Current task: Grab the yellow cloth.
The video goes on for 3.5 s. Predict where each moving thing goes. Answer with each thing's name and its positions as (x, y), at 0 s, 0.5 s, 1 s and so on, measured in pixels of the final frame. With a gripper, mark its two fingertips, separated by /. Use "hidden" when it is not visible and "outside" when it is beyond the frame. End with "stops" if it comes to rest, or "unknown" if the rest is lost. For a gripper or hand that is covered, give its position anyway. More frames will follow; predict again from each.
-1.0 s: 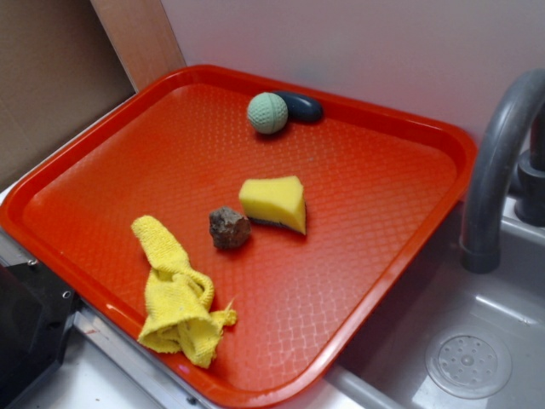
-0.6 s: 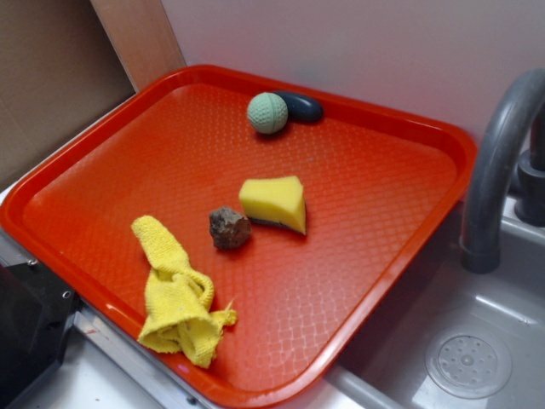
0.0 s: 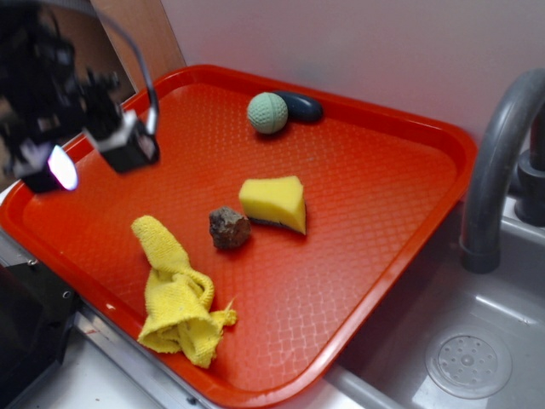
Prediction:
yellow cloth: (177, 302) (178, 302) (180, 306) (198, 311) (215, 315) (196, 302) (96, 224) (43, 100)
robot's right gripper: (81, 175)/(144, 159) (131, 276)/(194, 265) (158, 282)/(220, 280) (160, 276)/(219, 271) (209, 316)/(264, 302) (207, 312)/(230, 311) (129, 207)/(142, 212) (57, 63)/(69, 68)

